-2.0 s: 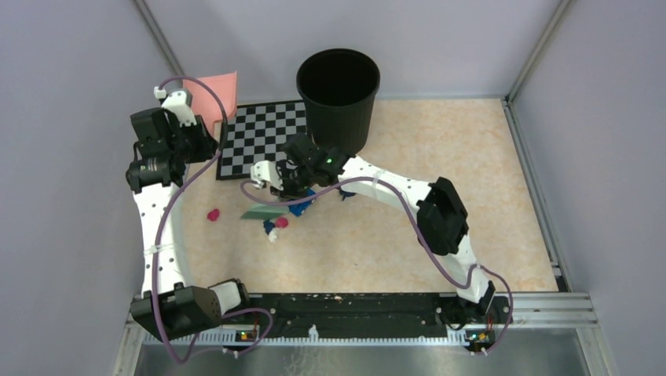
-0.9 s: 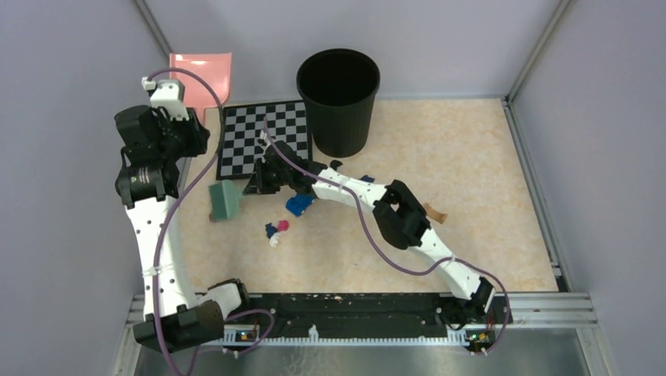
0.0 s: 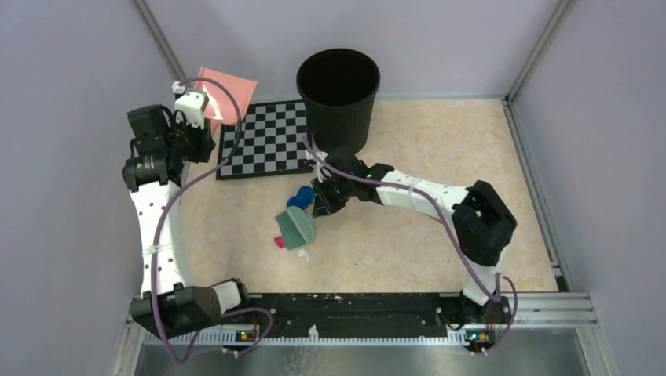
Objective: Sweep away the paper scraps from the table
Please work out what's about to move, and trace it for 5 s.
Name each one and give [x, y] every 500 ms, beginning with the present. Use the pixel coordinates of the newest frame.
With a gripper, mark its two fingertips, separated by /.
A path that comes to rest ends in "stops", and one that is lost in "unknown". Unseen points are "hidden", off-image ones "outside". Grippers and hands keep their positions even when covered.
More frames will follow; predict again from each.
pink dustpan: [224, 100] [276, 122] [296, 154] [269, 158] [283, 186] [314, 220] [335, 234] [344, 222] [345, 218] [333, 222] [333, 216]
green hand brush: [298, 223] [360, 208] [364, 208] [328, 222] [333, 219] [365, 194] [388, 174] [373, 192] [374, 177] [375, 159] [361, 176]
pink paper scrap: [279, 241] [342, 221] [351, 228] [316, 247] [322, 245] [351, 221] [363, 210] [351, 220] [342, 220] [332, 222] [334, 218]
white paper scrap: [303, 253] [308, 257] [308, 257] [308, 257] hidden [351, 217] [373, 215] [362, 224] [357, 222] [348, 224] [348, 219]
small dark blue paper scrap: hidden hidden hidden [380, 199] [380, 199] [380, 199] [378, 200] [359, 212] [352, 212] [340, 213] [339, 209]
long dark blue paper scrap: hidden [355, 187] [367, 176] [365, 176] [365, 176] [365, 176] [365, 176] [356, 180] [353, 181] [351, 180] [347, 185]
robot's left gripper: [206, 141]/[213, 143] [245, 153]/[251, 157] [260, 176]/[263, 182] [227, 168]/[230, 175] [233, 184]/[236, 191] [272, 224]/[272, 230] [295, 232]/[296, 238] [306, 224]/[308, 229] [311, 219]/[313, 225] [293, 225]/[295, 230] [298, 221]/[301, 226]
robot's right gripper: [315, 213]/[316, 213] [377, 202]/[378, 201] [387, 195]/[388, 194] [345, 202]/[345, 201] [338, 213]/[339, 213] [390, 182]/[391, 181] [407, 164]/[408, 163] [389, 181]/[391, 180] [380, 158]/[381, 158] [384, 150]/[385, 149] [362, 177]/[362, 176]

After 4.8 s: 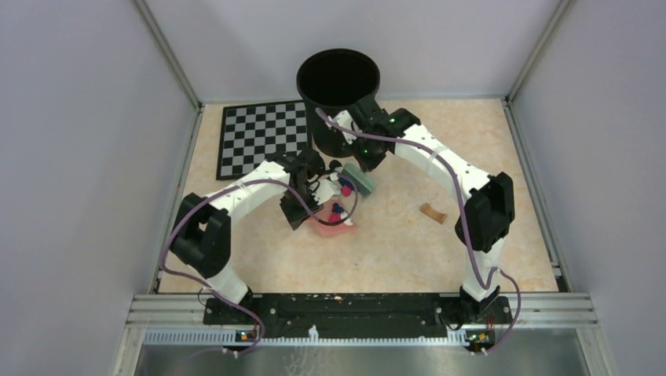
pink dustpan: [330, 217] [338, 212] [348, 201] [360, 160] [363, 104] [339, 65] [323, 36] [316, 38] [312, 48] [305, 43] [304, 19]
green hand brush: [360, 178] [362, 171] [378, 144] [404, 130] [411, 135] [412, 141] [412, 143] [412, 144] [411, 144] stops
pink paper scrap: [333, 218] [338, 217] [343, 210] [352, 176] [353, 125] [335, 90] [315, 59] hidden hidden hidden hidden
pink paper scrap: [346, 191] [342, 197] [346, 192] [355, 152] [346, 116] hidden [302, 34] hidden hidden hidden hidden
white paper scrap: [347, 220] [353, 216] [360, 205] [369, 172] [371, 121] [349, 85] [328, 57] hidden hidden hidden hidden
small dark blue paper scrap: [338, 210] [341, 208] [349, 199] [358, 164] [357, 113] hidden [315, 33] hidden hidden hidden hidden
long dark blue paper scrap: [347, 184] [349, 187] [354, 180] [364, 139] [357, 89] [326, 53] [314, 25] [329, 31] [342, 45] [338, 40] [342, 10]
robot's left gripper: [293, 223]/[295, 228] [304, 217]/[307, 222] [309, 211]/[311, 216] [318, 176]/[321, 182] [321, 132]/[325, 138] [297, 88]/[302, 93] [274, 54]/[277, 62] [277, 35]/[276, 42] [276, 38]/[274, 45] [266, 36]/[264, 42] [265, 12]/[263, 18]
robot's right gripper: [366, 168]/[366, 167] [366, 172]/[367, 171] [391, 130]/[392, 130] [424, 118]/[425, 118] [425, 125]/[426, 125] [424, 130]/[426, 129] [426, 133]/[427, 132] stops

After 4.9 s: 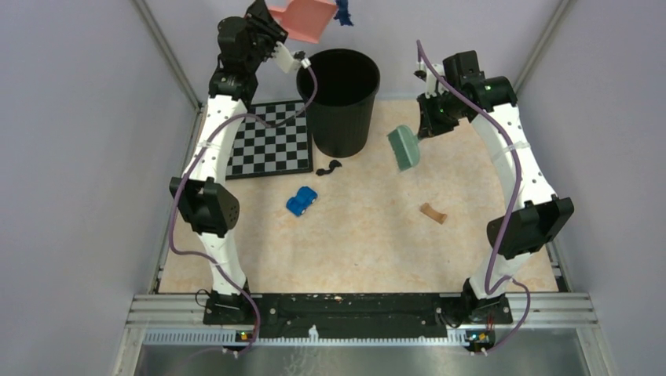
pink dustpan: [305, 19] [296, 22] [273, 36] [280, 121] [291, 185] [307, 209] [324, 223] [340, 224] [348, 218] [358, 196] [373, 138]
green hand brush: [407, 146] [404, 142] [389, 131] hidden hidden hidden [410, 184] [394, 193] [389, 192] [409, 176] [421, 172]
black paper scrap: [330, 168] [330, 168] [330, 168] [330, 168] [330, 168] [379, 205] [379, 207] [366, 217] [352, 222] [356, 206] [371, 155]
robot's left gripper: [262, 2]/[260, 8] [269, 27]/[267, 33] [231, 48]/[233, 55] [245, 172]/[252, 176] [258, 214]/[263, 218] [268, 227]/[270, 233] [290, 232]/[290, 238] [302, 228]/[303, 233] [309, 224]/[310, 229] [315, 212]/[316, 218] [327, 157]/[329, 163]
robot's right gripper: [422, 135]/[423, 135] [419, 137]/[420, 137] [406, 122]/[407, 121] [358, 162]/[358, 161] [343, 157]/[343, 156] [373, 190]/[372, 189] [417, 177]/[417, 175] [411, 184]/[412, 183] [396, 185]/[397, 184] [426, 166]/[427, 165] [435, 163]/[437, 163]

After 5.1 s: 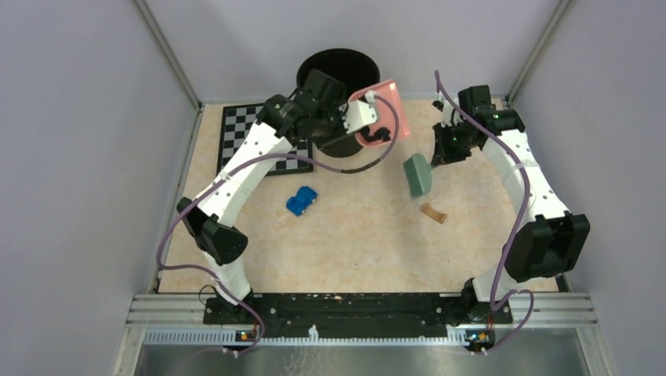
pink dustpan: [377, 114] [331, 58] [315, 30] [325, 46] [328, 42] [343, 73] [353, 141] [338, 232] [337, 235] [344, 219] [341, 220]
green hand brush: [420, 173] [417, 180] [418, 185] [418, 186] [417, 186] [412, 177] [411, 178] [401, 189] [399, 201] [395, 213] [395, 219]
black paper scrap: [376, 134] [335, 82] hidden hidden hidden hidden hidden hidden hidden hidden hidden
robot's left gripper: [329, 131]/[331, 139] [286, 83]/[290, 90] [265, 42]/[268, 50] [285, 33]/[283, 39] [283, 28]/[281, 35] [265, 17]/[268, 25] [309, 145]/[311, 152] [298, 239]/[298, 245] [297, 243]/[297, 249] [307, 233]/[310, 238] [304, 235]/[306, 240]
robot's right gripper: [435, 164]/[436, 163] [433, 169]/[434, 169] [434, 174]/[435, 174] [434, 176]/[435, 176] [433, 176]/[435, 176] [429, 167]/[430, 167] [431, 171]/[432, 170] [420, 190]/[421, 189] [411, 204]/[411, 203] [409, 220]/[409, 217] [412, 242]/[413, 224]

